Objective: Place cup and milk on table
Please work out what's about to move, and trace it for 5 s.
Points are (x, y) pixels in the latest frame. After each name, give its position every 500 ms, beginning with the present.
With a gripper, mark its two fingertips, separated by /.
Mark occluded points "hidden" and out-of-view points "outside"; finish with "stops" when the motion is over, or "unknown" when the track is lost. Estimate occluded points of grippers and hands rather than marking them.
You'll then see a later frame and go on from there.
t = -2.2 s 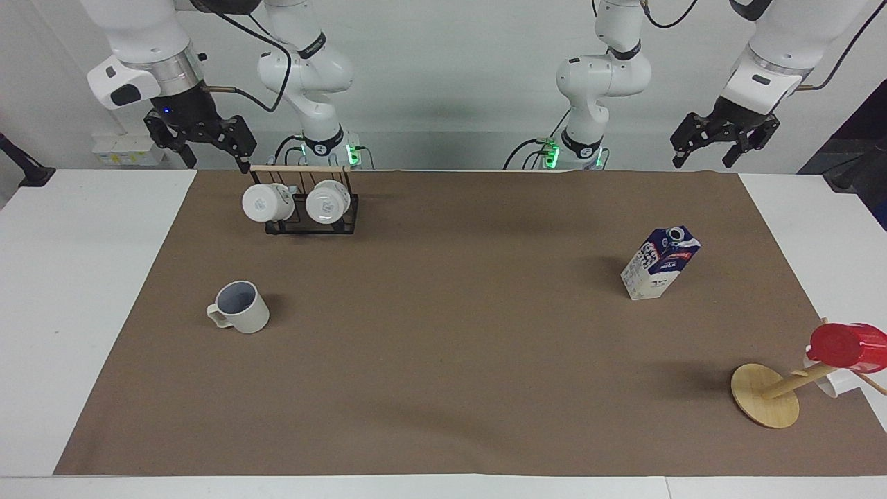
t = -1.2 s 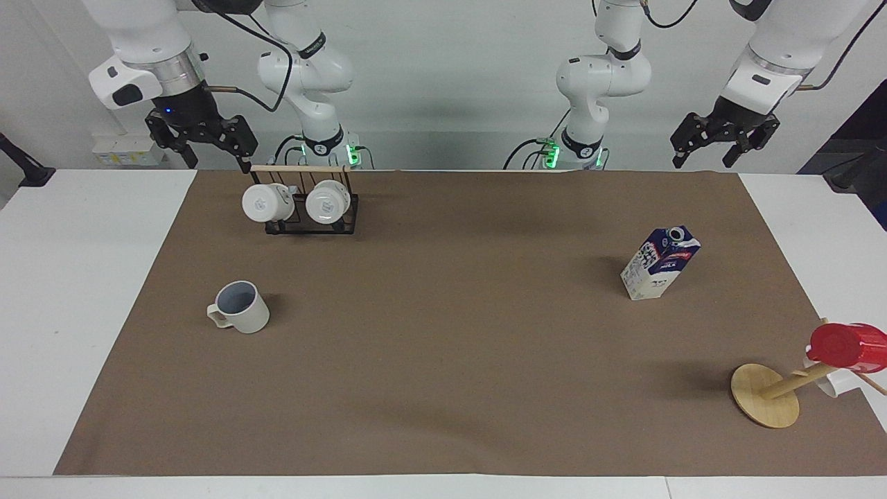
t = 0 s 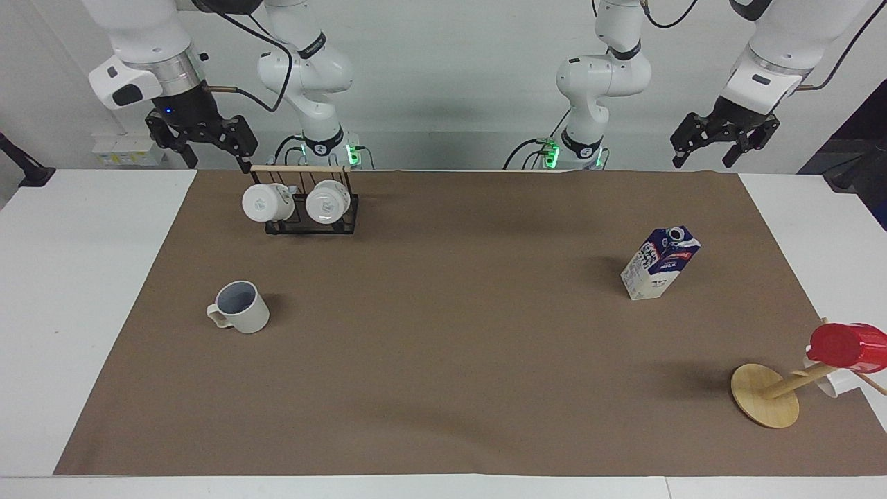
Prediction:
robot's left gripper: (680, 164)/(727, 163) (680, 164)/(727, 163) (680, 164)/(727, 163) (680, 164)/(726, 163) (675, 164)/(722, 163) (676, 163)/(723, 162) (676, 163)/(722, 162) (681, 163)/(726, 161) (683, 162)/(728, 161) (678, 166)/(722, 165) (671, 187)/(713, 186)

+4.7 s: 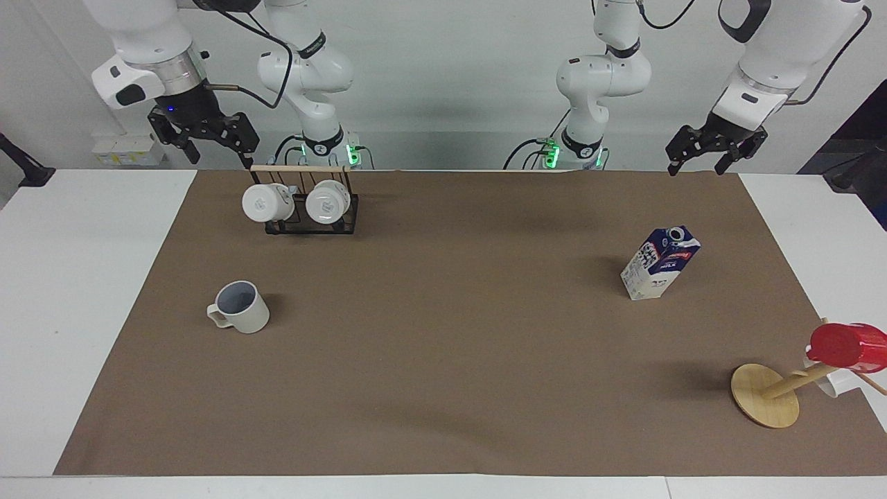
white mug with dark interior: (240, 306) (240, 306) (240, 306) (240, 306) (240, 306) (240, 306) (240, 306) (240, 306) (240, 306) (241, 299) (283, 287)
robot's left gripper: (675, 172)/(718, 171) (669, 194)/(711, 193) (667, 202)/(709, 200) (667, 203)/(709, 201) (667, 203)/(708, 201) (664, 207)/(706, 205) (661, 219)/(701, 217) (655, 237)/(695, 235) (656, 242)/(695, 239) (658, 247)/(687, 245) (660, 248)/(684, 246)
robot's right gripper: (197, 160)/(247, 165) (198, 160)/(248, 165) (198, 159)/(247, 164) (200, 160)/(250, 164) (193, 174)/(243, 178) (210, 234)/(256, 239) (220, 281)/(263, 285) (236, 295)/(276, 297) (251, 305)/(273, 306) (260, 305)/(262, 306) (291, 280)/(293, 280)

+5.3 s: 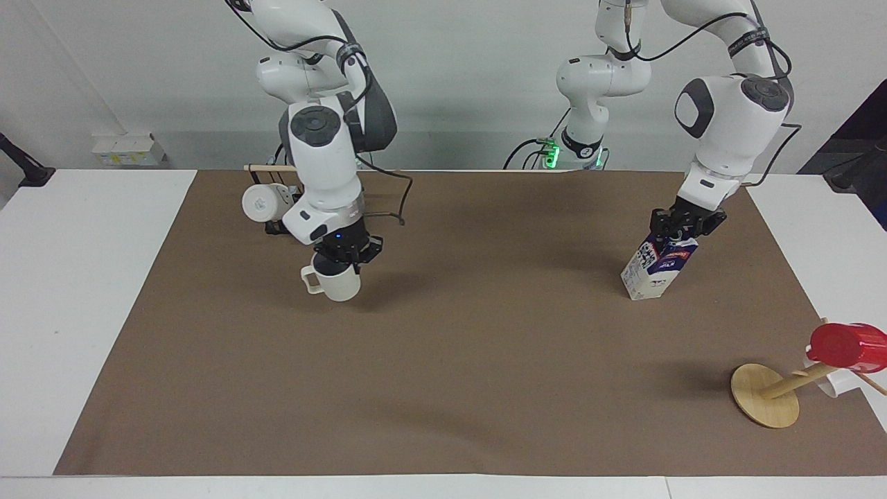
white mug with dark interior: (333, 276) (418, 253) (450, 266) (454, 267) stops
blue and white milk carton: (660, 263) (664, 266) (656, 266) (634, 264) (605, 261) (569, 254) (532, 244) (529, 246) (520, 251) stops
robot's left gripper: (660, 248)/(683, 247) (665, 249)/(687, 248) (663, 247)/(685, 246) (637, 245)/(658, 243) (609, 242)/(630, 241) (569, 234)/(590, 233) (530, 223)/(551, 222) (529, 227)/(550, 226) (513, 234)/(535, 232) stops
robot's right gripper: (356, 271)/(358, 271) (438, 249)/(440, 249) (470, 266)/(471, 266) (470, 267)/(474, 268) (463, 267)/(486, 272) (386, 242)/(429, 252) (236, 214)/(281, 224) (208, 181)/(253, 193) (208, 176)/(253, 188) stops

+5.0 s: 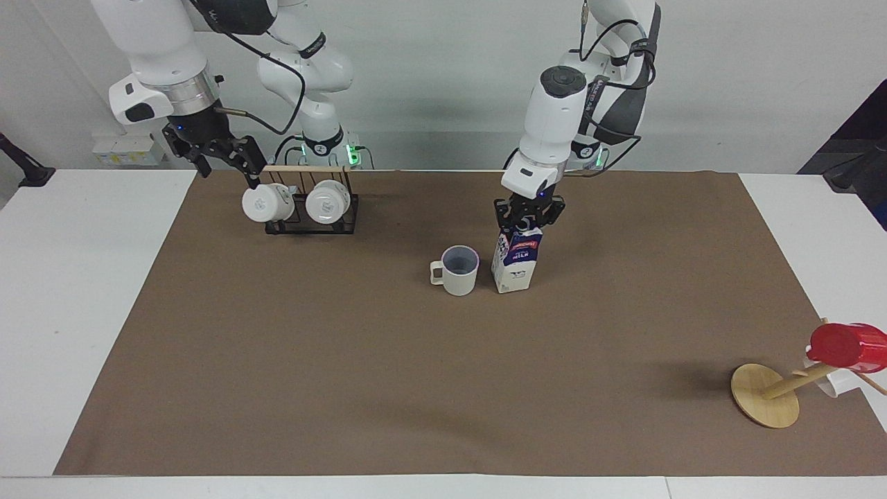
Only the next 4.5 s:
robot's left gripper: (510, 239)/(532, 237) (508, 239)/(534, 237) (502, 235)/(542, 233) (535, 217)/(579, 215) (616, 205)/(662, 204) (641, 189)/(688, 187) (649, 189)/(696, 187) (665, 190)/(710, 185) stops

